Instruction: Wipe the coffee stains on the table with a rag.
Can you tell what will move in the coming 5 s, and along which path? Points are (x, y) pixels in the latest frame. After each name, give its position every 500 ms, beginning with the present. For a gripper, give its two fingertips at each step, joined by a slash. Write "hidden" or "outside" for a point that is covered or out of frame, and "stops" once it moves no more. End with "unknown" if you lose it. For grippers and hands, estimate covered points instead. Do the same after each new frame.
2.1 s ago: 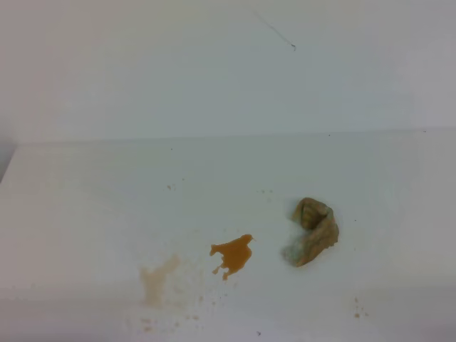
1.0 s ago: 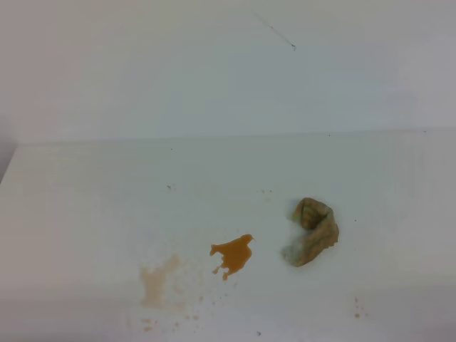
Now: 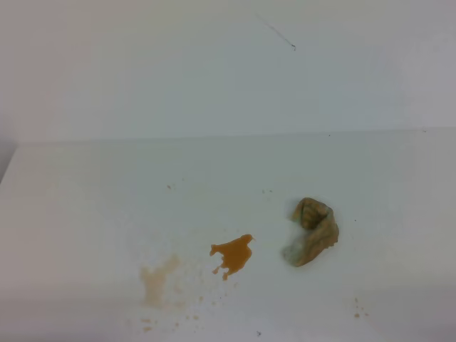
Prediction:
robot's right gripper: outside outside outside outside outside outside outside outside (392, 194)/(399, 190) (330, 206)/(361, 194) (322, 216)/(343, 208)

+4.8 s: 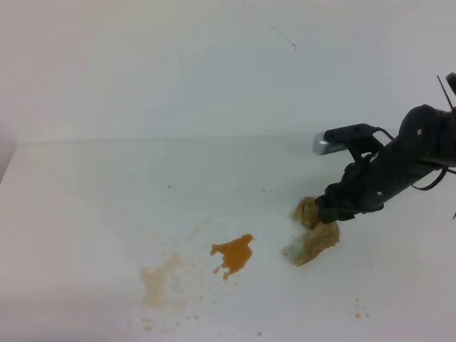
stained green-brown rag: (314, 232) (309, 232) (270, 252) (234, 261) (207, 268) (216, 267) (255, 246) (239, 263) (230, 250) (246, 218) (287, 189)
robot's right gripper: (324, 215)/(351, 205) (316, 214)/(326, 210) (272, 228)/(275, 226) (234, 233)/(237, 232) (213, 245)/(216, 244) (232, 241)/(235, 240) (264, 224)/(267, 223) (218, 247)/(220, 245) (211, 222)/(213, 220) (267, 196)/(269, 194) (302, 139)/(304, 137)

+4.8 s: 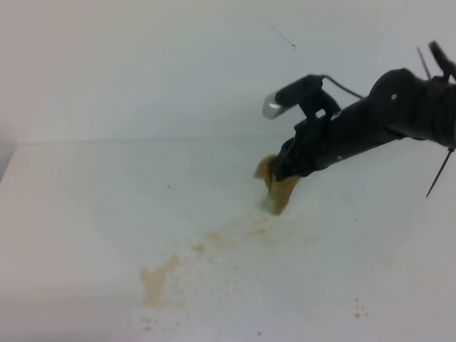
stained green-brown rag: (278, 182) (300, 199) (323, 216) stops
robot's right gripper: (286, 154)/(289, 152) (326, 165)/(329, 163) (323, 165)/(359, 146) (383, 96)/(407, 77) outside outside outside outside outside stops

